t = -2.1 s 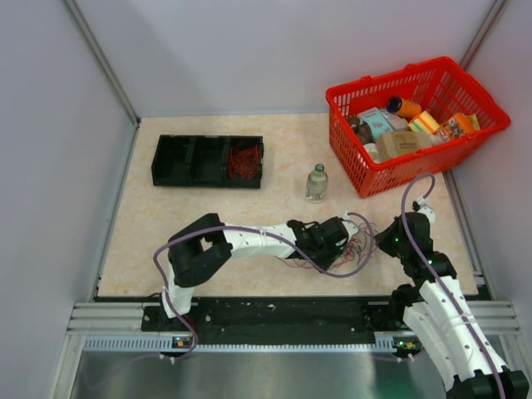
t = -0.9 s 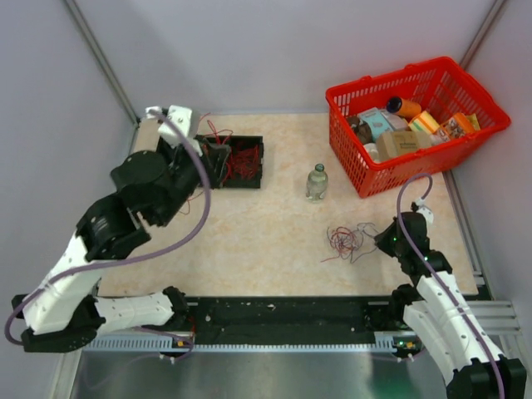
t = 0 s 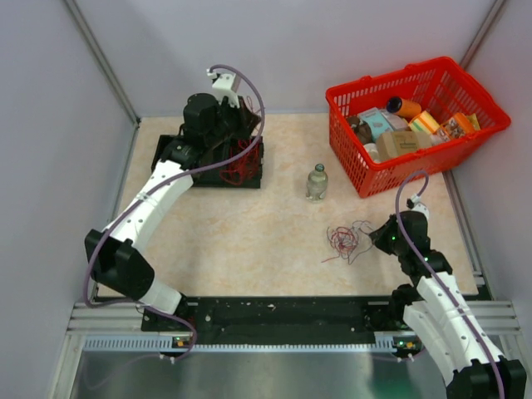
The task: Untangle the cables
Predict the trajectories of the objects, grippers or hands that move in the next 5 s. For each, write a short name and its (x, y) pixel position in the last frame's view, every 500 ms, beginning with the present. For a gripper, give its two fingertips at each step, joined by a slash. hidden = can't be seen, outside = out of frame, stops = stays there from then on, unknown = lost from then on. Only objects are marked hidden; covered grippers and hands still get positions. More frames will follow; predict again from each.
red cable: (243, 148) (248, 141) (247, 146) (244, 156) (243, 162) stops
red cable: (343, 242) (343, 242) (343, 242) (343, 242) (343, 242) (343, 242) (342, 242) (333, 244) (313, 249) (312, 249) (301, 244)
purple cable: (346, 241) (346, 241) (346, 241) (346, 241) (346, 241) (346, 241) (345, 241) (336, 243) (316, 249) (315, 249) (307, 247)
dark grey cable: (357, 239) (357, 239) (356, 239) (355, 239) (355, 239) (355, 239) (354, 239) (345, 242) (328, 250) stops
white cable: (354, 240) (354, 240) (354, 240) (354, 240) (354, 240) (354, 240) (353, 240) (344, 242) (326, 246) stops
robot's left gripper: (260, 118)/(260, 118) (264, 118)/(264, 118) (258, 121)/(258, 121) (248, 154)/(248, 154) (247, 146)/(247, 146) (238, 161)/(249, 159) (226, 149)/(245, 144) (290, 225)/(306, 233) (308, 237)/(317, 241) (307, 239)/(314, 241) (312, 240)/(312, 240)
robot's right gripper: (372, 234)/(372, 235) (372, 234)/(372, 234) (370, 236)/(370, 236) (368, 236)/(368, 236) (368, 235)/(368, 235) (368, 234)/(368, 234) (366, 236)/(366, 236) (351, 238)/(351, 239) (335, 242)/(335, 242) stops

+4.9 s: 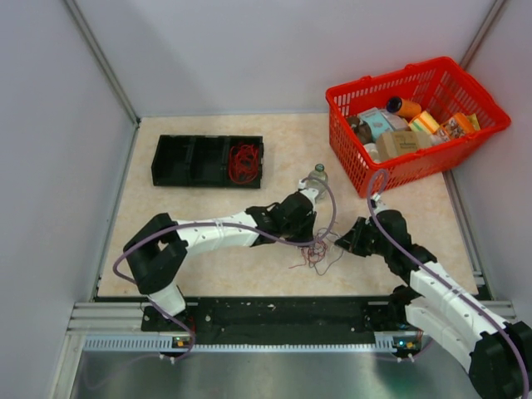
red cable: (312, 249) (232, 208) (167, 188) (187, 199) (261, 204) (265, 201) (261, 184) (227, 163) (147, 167) (261, 221) (264, 247)
purple cable: (315, 249) (254, 228) (178, 222) (180, 228) (279, 226) (273, 235) (284, 228) (315, 211) (338, 234) stops
dark grey cable: (327, 250) (345, 241) (353, 237) (347, 244) (345, 252) stops
white cable: (325, 246) (347, 240) (357, 237) (353, 241) (353, 246) stops
robot's left gripper: (312, 242)/(312, 242) (240, 185)/(240, 185) (111, 154)/(111, 154) (176, 159)/(176, 159) (254, 181)/(254, 181) (258, 179)/(258, 179) (257, 166)/(257, 166) (168, 123)/(168, 123) (149, 125)/(149, 125) (237, 205)/(237, 205) (258, 232)/(258, 232)
robot's right gripper: (336, 242)/(336, 242) (360, 240)/(360, 240) (377, 239)/(377, 240) (351, 234)/(365, 239) (302, 238)/(322, 232) (271, 246)/(286, 236) (277, 233)/(278, 233) (332, 227)/(332, 227) (348, 239)/(348, 239) (347, 236)/(348, 236) (353, 236)/(354, 236)

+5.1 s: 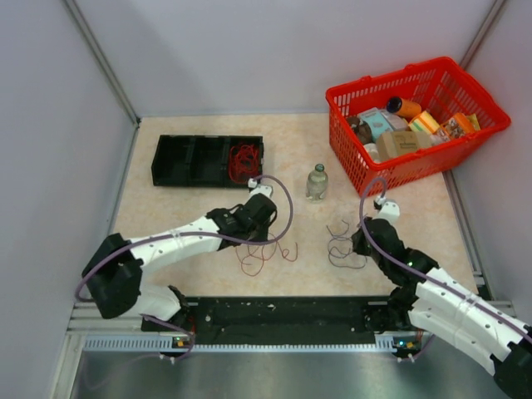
red cable: (265, 254) (270, 255) (270, 255) (270, 255) (270, 255) (270, 255) (267, 242) (244, 175) (244, 165) stops
purple cable: (341, 236) (341, 236) (341, 236) (341, 236) (341, 236) (341, 236) (341, 236) (341, 236) (341, 236) (341, 236) (330, 237)
robot's left gripper: (264, 237)/(264, 237) (273, 249)/(287, 253) (276, 242)/(299, 251) (273, 241)/(296, 252) (265, 240)/(291, 253) (263, 243)/(288, 253) (275, 242)/(275, 242) (244, 161)/(244, 161) (249, 158)/(249, 158) (238, 161)/(256, 156) (227, 151)/(248, 146)

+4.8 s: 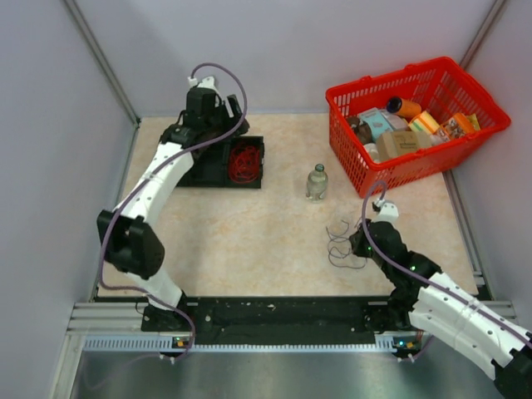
purple cable: (340, 236) (310, 238) (290, 241) (276, 220) (233, 166) (213, 153) (211, 162) stops
dark grey cable: (347, 253) (347, 253) (347, 253) (347, 253) (347, 253) (347, 253) (347, 253) (347, 253) (347, 253) (328, 258) (314, 256)
white cable: (353, 246) (353, 246) (353, 246) (353, 246) (353, 246) (353, 246) (353, 246) (353, 246) (355, 247) (336, 257) (318, 257)
robot's left gripper: (226, 132)/(247, 126) (267, 226)/(285, 231) (275, 247)/(289, 259) (273, 235)/(273, 235) (225, 167)/(225, 167) (219, 158)/(219, 158) (203, 162)/(219, 157) (235, 178)/(252, 176) (291, 245)/(306, 253) (301, 245)/(315, 253) (298, 226)/(312, 238)
robot's right gripper: (351, 237)/(351, 237) (323, 246)/(323, 246) (290, 245)/(290, 245) (293, 243)/(298, 240) (304, 241)/(320, 236) (310, 240)/(327, 236) (311, 241)/(328, 237) (351, 237)/(371, 244) (365, 223)/(377, 228) (336, 238)/(336, 238) (310, 224)/(310, 224)

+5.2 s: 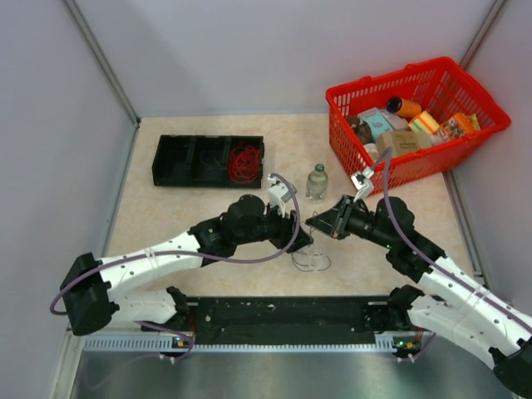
dark grey cable: (310, 254) (300, 239) (292, 234) (290, 238) (288, 241) (283, 248) stops
white cable: (312, 255) (305, 241) (298, 235) (294, 238) (295, 240) (307, 242) (330, 233) (337, 224) (339, 226) (312, 242) (310, 238)
robot's left gripper: (302, 232)/(313, 240) (305, 228)/(305, 228) (298, 221)/(298, 221) (301, 225)/(301, 225) (303, 226)/(303, 226) (286, 242)/(288, 242) (275, 240)/(292, 242) (273, 232)/(288, 235) (271, 233)/(287, 237) (280, 226)/(297, 237) (300, 239)/(308, 254)
robot's right gripper: (306, 221)/(306, 221) (305, 225)/(314, 225) (304, 229)/(319, 233) (299, 232)/(310, 237) (307, 230)/(318, 230) (322, 236)/(338, 239) (338, 219)/(358, 227) (340, 207)/(353, 213) (344, 213)/(344, 213) (312, 229)/(312, 229) (309, 234)/(309, 234)

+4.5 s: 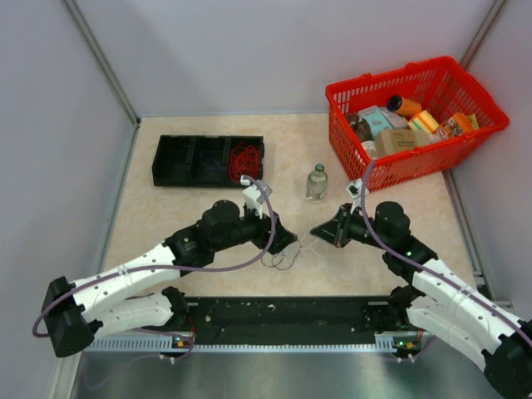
white cable: (310, 244) (310, 237) (310, 231) (310, 227) (305, 228) (283, 224) (199, 159) (185, 153) (176, 137) (174, 140) (181, 156)
robot's left gripper: (280, 225)/(297, 237) (301, 240)/(308, 256) (308, 250)/(313, 261) (296, 227)/(308, 245) (307, 222)/(319, 237) (304, 213)/(304, 213) (187, 150)/(187, 150) (164, 127)/(165, 126) (160, 108)/(160, 107) (157, 110)/(157, 110) (171, 140)/(171, 140)
robot's right gripper: (311, 230)/(311, 230) (310, 233)/(310, 233) (316, 214)/(316, 214) (313, 208)/(313, 208) (312, 211)/(312, 211) (312, 209)/(319, 207) (321, 210)/(339, 212) (318, 218)/(336, 219) (317, 220)/(334, 221) stops

